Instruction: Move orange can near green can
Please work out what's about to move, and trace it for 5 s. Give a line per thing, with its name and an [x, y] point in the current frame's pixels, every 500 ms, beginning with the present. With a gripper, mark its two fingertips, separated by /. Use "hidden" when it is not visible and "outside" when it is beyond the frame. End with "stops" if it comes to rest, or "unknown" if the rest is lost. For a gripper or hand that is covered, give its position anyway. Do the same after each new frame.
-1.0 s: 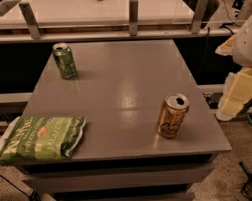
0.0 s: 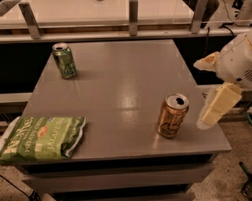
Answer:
orange soda can: [172, 116] [172, 116] [172, 116] [172, 116] [169, 116] [168, 116] [162, 110] [153, 101] [150, 99] [143, 91] [134, 75]
robot gripper: [195, 65]/[201, 126] [182, 73]/[189, 129] [169, 80]/[176, 133] [158, 88]/[165, 133] [154, 95]/[157, 128] [153, 97]/[156, 122] [148, 93]/[150, 116] [139, 86]/[142, 106] [136, 83]/[139, 103] [130, 77]/[133, 95] [121, 63]/[124, 78]

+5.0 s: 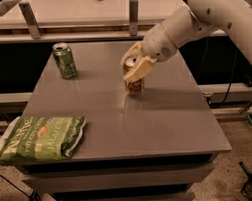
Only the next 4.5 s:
orange soda can: [134, 75] [124, 67] [120, 66] [111, 61] [102, 57] [96, 55] [94, 58] [93, 59] [94, 60] [94, 60]
robot gripper: [121, 63]/[124, 78] [113, 53]/[116, 69] [109, 52]/[111, 68] [101, 48]/[102, 62] [93, 43]/[93, 56] [87, 41]/[86, 53] [86, 42]/[84, 55] [87, 40]/[83, 58] [91, 34]/[83, 64] [91, 35]/[81, 66]

